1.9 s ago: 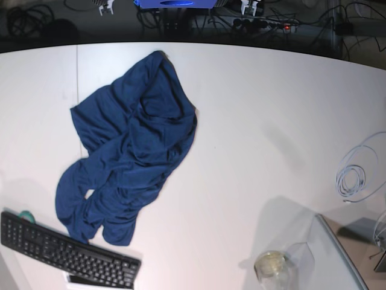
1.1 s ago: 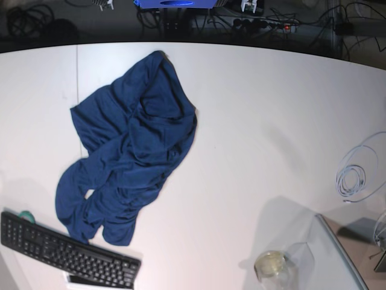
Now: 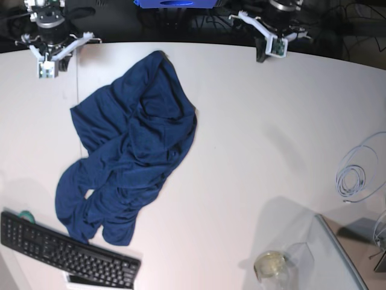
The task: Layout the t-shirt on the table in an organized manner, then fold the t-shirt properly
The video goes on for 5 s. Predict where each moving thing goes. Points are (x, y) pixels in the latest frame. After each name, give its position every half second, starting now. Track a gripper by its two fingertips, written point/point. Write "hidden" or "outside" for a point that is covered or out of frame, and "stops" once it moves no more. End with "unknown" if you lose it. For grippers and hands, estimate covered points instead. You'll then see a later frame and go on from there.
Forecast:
dark blue t-shirt: (128, 150) (128, 150) (128, 150) (128, 150) (128, 150) (128, 150) (126, 163) (124, 184) (119, 181) (109, 182) (91, 207)
robot's left gripper: (260, 59)/(260, 59) (270, 96)/(269, 96) (291, 96)/(291, 96) (270, 112)/(258, 107) (229, 128)/(215, 120) (159, 146)/(148, 136) (172, 183)/(171, 182) (176, 258)/(175, 257) (151, 262)/(149, 260) (114, 265)/(112, 264) outside
robot's right gripper: (64, 71)/(64, 71) (145, 81)/(122, 88) (156, 81)/(125, 92) (178, 64)/(149, 79) (170, 69)/(151, 78) (160, 73)/(160, 73) (161, 83)/(160, 84) (126, 154)/(125, 154) (89, 158)/(88, 158) (57, 166)/(56, 166) (17, 228)/(17, 229)

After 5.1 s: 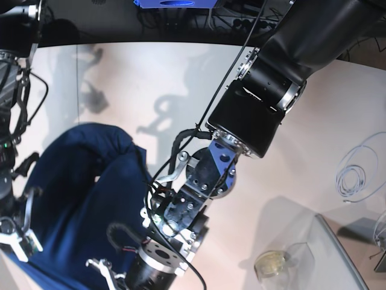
dark blue t-shirt: (87, 213) (120, 220) (161, 217) (185, 212) (141, 198) (124, 187) (124, 184) stops
robot's left gripper: outside outside outside outside outside/(61, 289) outside/(77, 276) (268, 182)/(231, 164) (291, 140)/(269, 133) (267, 134)/(267, 134) (174, 141)/(174, 141) (138, 136)/(138, 136)
robot's right gripper: (10, 249)/(9, 250) outside (35, 241)/(35, 242) (30, 208)/(30, 208) (39, 171)/(39, 171) (60, 156)/(60, 156) (60, 154)/(36, 154) (42, 168)/(20, 161) (45, 153)/(29, 144) (7, 164)/(6, 163) (3, 207)/(2, 206)

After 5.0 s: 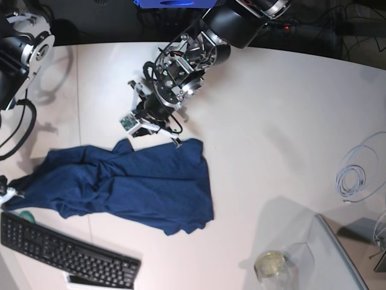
dark blue t-shirt: (121, 185) (120, 185) (119, 185) (162, 143) (164, 142) (162, 142) (162, 142) (159, 140) (145, 131) (139, 129) (144, 136)
robot's left gripper: (138, 136)/(138, 136) (133, 171)/(133, 171) (157, 164)/(157, 164) (200, 120)/(200, 120) (208, 150)/(208, 150) (259, 141)/(259, 141) (283, 112)/(283, 112) (276, 86)/(276, 86) (245, 78)/(225, 74) (218, 79)/(187, 75) (228, 132)/(227, 131)
robot's right gripper: (3, 207)/(2, 206) (2, 206)/(1, 205) outside (14, 149)/(12, 149) (31, 168)/(30, 168) (66, 122)/(39, 123) (90, 125)/(65, 124) (84, 119)/(82, 119) (45, 121)/(43, 121) (45, 115)/(44, 115) (44, 117)/(43, 117)

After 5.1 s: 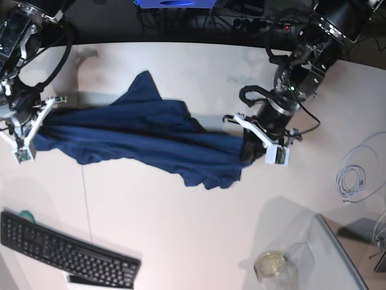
dark blue t-shirt: (145, 138) (132, 177) (113, 235) (102, 249) (126, 180) (130, 172) (128, 172) (127, 172) (127, 172) (134, 171) (142, 172)
robot's left gripper: (243, 157)/(241, 156) (234, 258)/(233, 258) outside outside (220, 162)/(219, 162) (196, 134)/(195, 134) (222, 127)/(194, 110) (259, 112)/(230, 102) (254, 130)/(234, 124) (268, 126)/(267, 125) (298, 155)/(297, 155)
robot's right gripper: (40, 129)/(38, 130) (8, 204)/(6, 204) outside outside (21, 141)/(20, 141) (26, 130)/(25, 130) (25, 132)/(24, 132) (18, 129)/(17, 129) (18, 129)/(17, 129) (23, 129)/(22, 129) (36, 137)/(35, 137)

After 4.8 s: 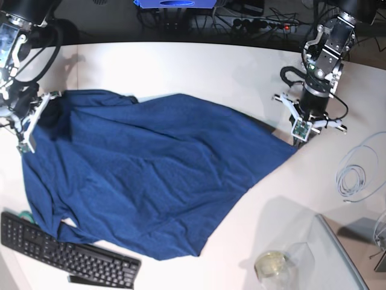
dark blue t-shirt: (144, 169) (140, 176) (139, 176) (139, 176) (139, 176) (130, 164) (129, 153) (133, 156) (138, 159) stops
robot's left gripper: (299, 145)/(298, 145) (282, 173)/(281, 173) (276, 164)/(275, 163) (279, 153)/(278, 153) (279, 152)/(278, 151) (269, 135)/(268, 135) (266, 118)/(265, 118) (267, 117)/(266, 117) (279, 120)/(278, 120) (279, 116)/(278, 116) (279, 111)/(279, 110)
robot's right gripper: (38, 123)/(37, 123) (29, 182)/(27, 182) (64, 190)/(43, 191) (74, 133)/(52, 135) (71, 119)/(70, 119) (36, 94)/(35, 94) (34, 74)/(33, 74) (108, 160)/(99, 163) (74, 125)/(56, 129) (73, 126)/(57, 127) (72, 138)/(57, 135)

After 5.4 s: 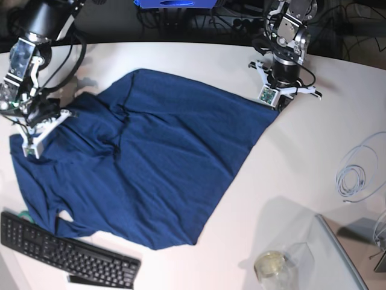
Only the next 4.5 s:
dark blue t-shirt: (139, 156) (133, 143) (149, 152) (157, 156) (156, 153) (155, 151) (152, 148) (154, 149) (159, 152) (164, 156)
robot's left gripper: (280, 110)/(279, 110) (280, 107)/(279, 107) (301, 94)/(301, 94) (298, 87)/(297, 86) (299, 88)/(298, 88) (302, 87)/(301, 87) (302, 100)/(301, 99) (302, 101)/(301, 101) (302, 88)/(301, 88) (302, 87)/(301, 87)
robot's right gripper: (54, 124)/(53, 124) (45, 93)/(44, 93) (74, 142)/(73, 142) (83, 132)/(71, 131) (92, 109)/(66, 105) (82, 103)/(81, 103) (62, 90)/(61, 90) (68, 134)/(67, 134) (164, 192)/(164, 192) (133, 176)/(109, 181)

